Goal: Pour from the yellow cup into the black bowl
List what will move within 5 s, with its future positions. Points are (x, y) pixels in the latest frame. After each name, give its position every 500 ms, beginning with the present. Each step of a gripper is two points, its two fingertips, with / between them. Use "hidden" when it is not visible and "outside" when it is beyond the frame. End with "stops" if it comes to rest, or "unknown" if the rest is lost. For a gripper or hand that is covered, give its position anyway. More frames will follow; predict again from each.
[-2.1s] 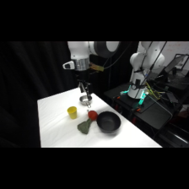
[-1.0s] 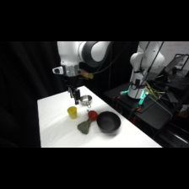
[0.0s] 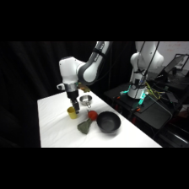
yellow cup: (72, 113) (73, 113) (74, 113) (74, 113) (71, 113) (72, 103) (86, 99) (111, 109) (122, 110) (123, 108) (123, 108)
gripper: (74, 107)/(77, 113) (73, 109)/(76, 116) (74, 112)/(76, 118) (75, 116)/(75, 118) (71, 113)/(71, 114) (71, 102)/(71, 102) (87, 96)/(88, 96) (113, 106)/(114, 107) (123, 107)/(124, 107) (122, 106)/(123, 106) (121, 107)/(122, 106)

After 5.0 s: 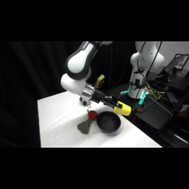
yellow cup: (123, 108) (116, 109) (103, 105) (84, 100) (67, 97) (67, 103) (69, 108) (72, 112) (73, 114) stops
gripper: (121, 107)/(122, 106) (115, 107)/(116, 107) (103, 102)/(104, 103) (83, 98)/(83, 98) (66, 96)/(66, 96) (65, 103)/(65, 104) (67, 109)/(66, 110) (70, 113)/(70, 114) (71, 114)/(71, 115) (72, 113)/(70, 115) (72, 109)/(68, 117)

